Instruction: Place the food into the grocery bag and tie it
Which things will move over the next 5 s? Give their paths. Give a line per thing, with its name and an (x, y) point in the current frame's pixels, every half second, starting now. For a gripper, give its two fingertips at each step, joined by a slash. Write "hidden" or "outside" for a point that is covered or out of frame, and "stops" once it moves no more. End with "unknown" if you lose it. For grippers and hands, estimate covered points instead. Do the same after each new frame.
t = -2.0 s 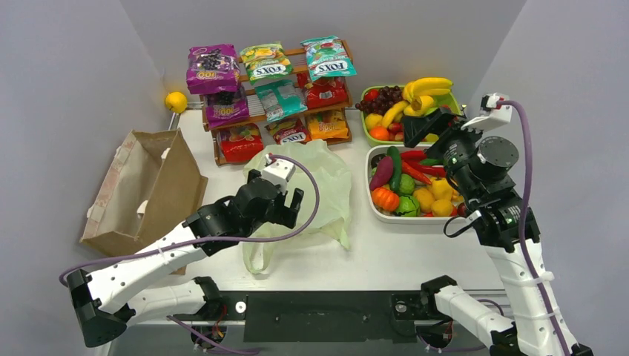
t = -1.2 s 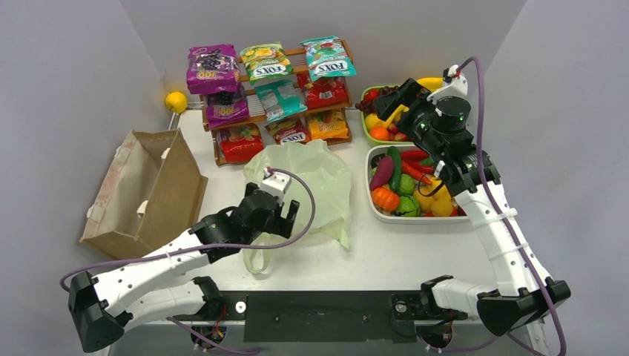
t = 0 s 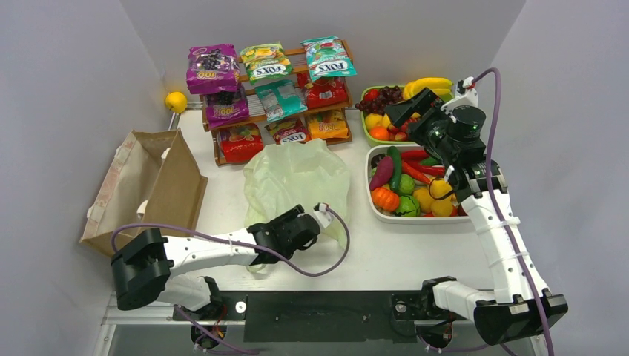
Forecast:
teal Fox's candy packet: (328, 58) (328, 58) (328, 58) (324, 57) (324, 60) (331, 68) (323, 77) (313, 95) (378, 163) (395, 182) (395, 183)
robot's left gripper: (284, 216)/(289, 224) (289, 205)/(291, 206) (283, 207)/(284, 208) stops
robot's right gripper: (387, 108)/(409, 123) (376, 78)/(391, 99) (355, 58)/(366, 80) (343, 51)/(350, 69) (341, 60)/(342, 62) (355, 80)/(355, 82) (342, 67)/(348, 82) (334, 99)/(336, 101) (360, 142)/(362, 143) (393, 159)/(421, 166) (379, 166)/(409, 163)

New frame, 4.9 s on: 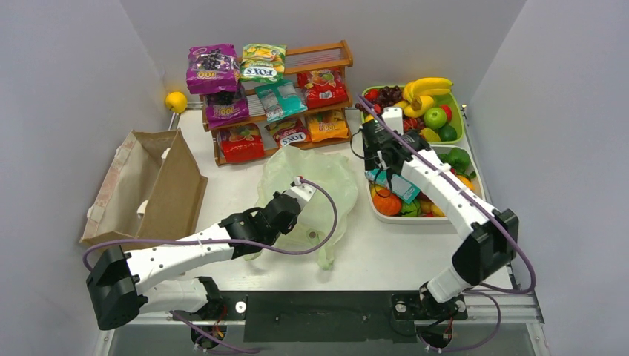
teal Fox's candy packet: (395, 183) (396, 183) (397, 183) (397, 182) (395, 179) (381, 154) (343, 163) (329, 175) (312, 178) (277, 168) (219, 145)
robot's left gripper: (283, 208)/(285, 209) (283, 208)/(285, 209) (283, 208)/(285, 209) (283, 208)/(285, 209) (279, 207)/(296, 222) (274, 176)/(302, 189) (271, 157)/(296, 149) (291, 157)/(306, 143) (305, 153)/(306, 152) (278, 146)/(280, 145) (205, 115)/(207, 113)
robot's right gripper: (380, 163)/(410, 162) (374, 177)/(402, 170) (376, 183)/(402, 176) (382, 185)/(396, 181) (387, 179)/(389, 179) (379, 153)/(382, 153) (342, 169)/(345, 168) (329, 176)/(331, 175) (322, 184)/(324, 182) (310, 190)/(329, 171) (323, 199)/(343, 180)

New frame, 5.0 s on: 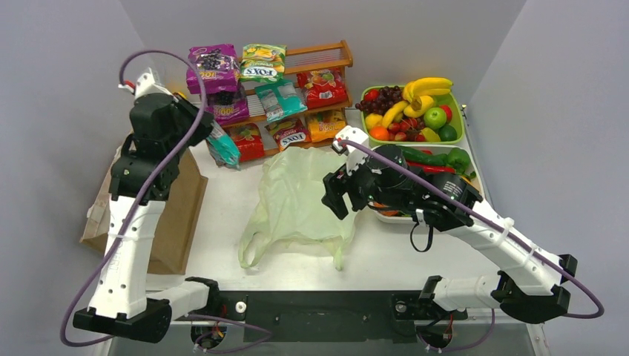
teal Fox's candy packet: (222, 146) (158, 141) (133, 157) (147, 177) (147, 189) hidden hidden (152, 190) stops
robot's left gripper: (209, 116)/(211, 114) (129, 109)/(131, 107) (95, 127)/(98, 125) (116, 153)/(127, 142) (116, 151)/(140, 126) (185, 134)/(214, 121) (237, 174)/(266, 171) (245, 209)/(271, 210) (241, 212)/(268, 214) (222, 208)/(249, 208) (218, 208)/(245, 207)
robot's right gripper: (323, 199)/(343, 180) (318, 207)/(337, 189) (301, 223)/(318, 203) (296, 227)/(314, 207) (297, 224)/(316, 204) (300, 202)/(322, 184) (322, 159)/(349, 151) (339, 114)/(363, 117) (330, 78)/(351, 85) (309, 67)/(323, 75) (295, 64)/(305, 75)

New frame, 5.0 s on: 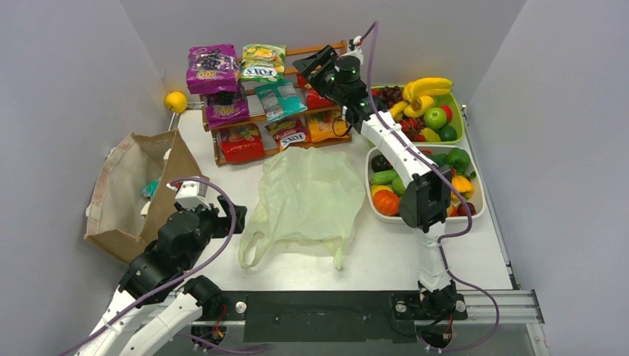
green-yellow Fox's candy packet: (262, 64) (262, 64) (262, 63) (261, 63) (261, 63) (269, 69) (303, 84) (333, 105) (341, 131) (337, 156) (331, 161)
robot's left gripper: (218, 208)/(245, 207) (216, 208)/(243, 206) (215, 208)/(242, 205) (215, 208)/(242, 205) (215, 208)/(241, 205) (215, 208)/(242, 205) (219, 208)/(248, 205) (247, 184)/(274, 188) (275, 127)/(302, 146) (302, 126)/(323, 151) (317, 138)/(333, 160)
robot's right gripper: (294, 64)/(304, 75) (283, 62)/(291, 74) (276, 67)/(284, 78) (277, 70)/(282, 78) (277, 75)/(278, 78) (287, 81)/(288, 83) (323, 62)/(324, 63) (347, 84)/(349, 84) (353, 114)/(355, 114) (339, 130)/(341, 130) (330, 140)/(332, 140)

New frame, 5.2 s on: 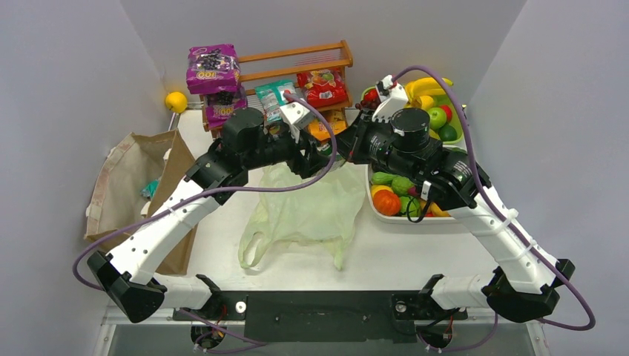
green-yellow Fox's candy packet: (328, 154) (328, 153) (330, 164) (318, 162) hidden hidden hidden (159, 190) hidden hidden (158, 198)
robot's left gripper: (320, 143)/(332, 158) (324, 152)/(328, 157) (322, 160)/(325, 165) (311, 163)/(313, 166) (254, 148)/(257, 149) (147, 134)/(152, 132) (117, 160)/(121, 158) (108, 165)/(138, 145) (177, 157)/(208, 152) (242, 201)/(263, 203) (259, 214)/(273, 213)
robot's right gripper: (329, 140)/(331, 140) (326, 141)/(328, 141) (324, 142)/(325, 142) (316, 142)/(325, 142) (321, 150)/(344, 149) (325, 158)/(348, 157) (327, 168)/(350, 167) (328, 170)/(352, 169) (338, 186)/(362, 184) (342, 220)/(365, 217) (335, 236)/(352, 233)

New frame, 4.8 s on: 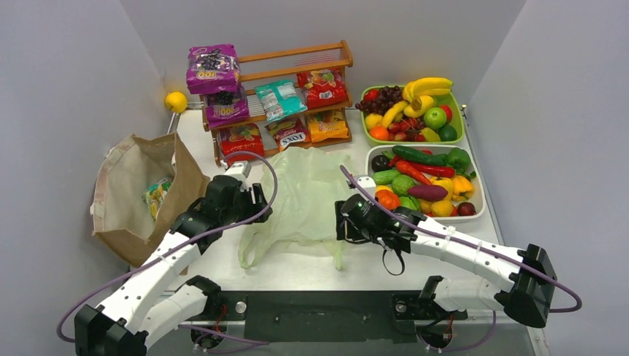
pale green plastic bag: (306, 201) (306, 201) (306, 201) (300, 196) (294, 194) (291, 200) (290, 204) (289, 207) (290, 214) (296, 220) (306, 213)
robot's left gripper: (254, 210)/(270, 209) (263, 221)/(273, 220) (268, 222)/(280, 219) (273, 214)/(274, 214) (248, 210)/(258, 203) (245, 195)/(270, 199) (274, 209)/(294, 235) (271, 217)/(290, 243) (275, 218)/(277, 220) (278, 215)/(279, 216) (284, 191)/(286, 191)
robot's right gripper: (338, 229)/(358, 226) (337, 238)/(345, 236) (337, 238)/(346, 235) (340, 230)/(342, 230) (338, 214)/(340, 213) (328, 211)/(330, 210) (328, 214)/(330, 213) (327, 216)/(329, 215) (326, 218)/(328, 216) (327, 203)/(357, 191) (380, 152)/(415, 155)

